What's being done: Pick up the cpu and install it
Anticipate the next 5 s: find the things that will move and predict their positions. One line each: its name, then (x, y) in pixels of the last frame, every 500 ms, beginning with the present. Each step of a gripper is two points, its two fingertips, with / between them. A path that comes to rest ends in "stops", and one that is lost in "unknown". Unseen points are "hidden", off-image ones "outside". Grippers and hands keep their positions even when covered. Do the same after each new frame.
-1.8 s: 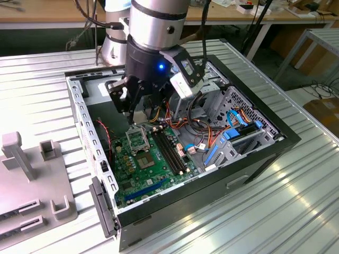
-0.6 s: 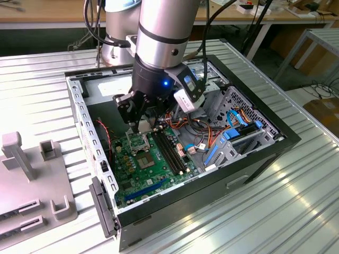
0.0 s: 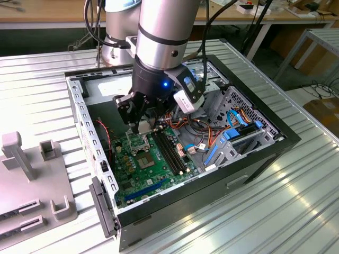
silver square CPU chip: (144, 127) (147, 132) (148, 136) (149, 141) (149, 145) (148, 148) (148, 151) (148, 154) (147, 156) stops
gripper: (151, 127)/(135, 131) (153, 132)/(138, 136) (154, 134)/(139, 139) (155, 140)/(140, 145) (154, 143)/(140, 148) (154, 148)/(140, 152) (154, 151)/(140, 155) (153, 153)/(139, 157) (153, 155)/(139, 160) stops

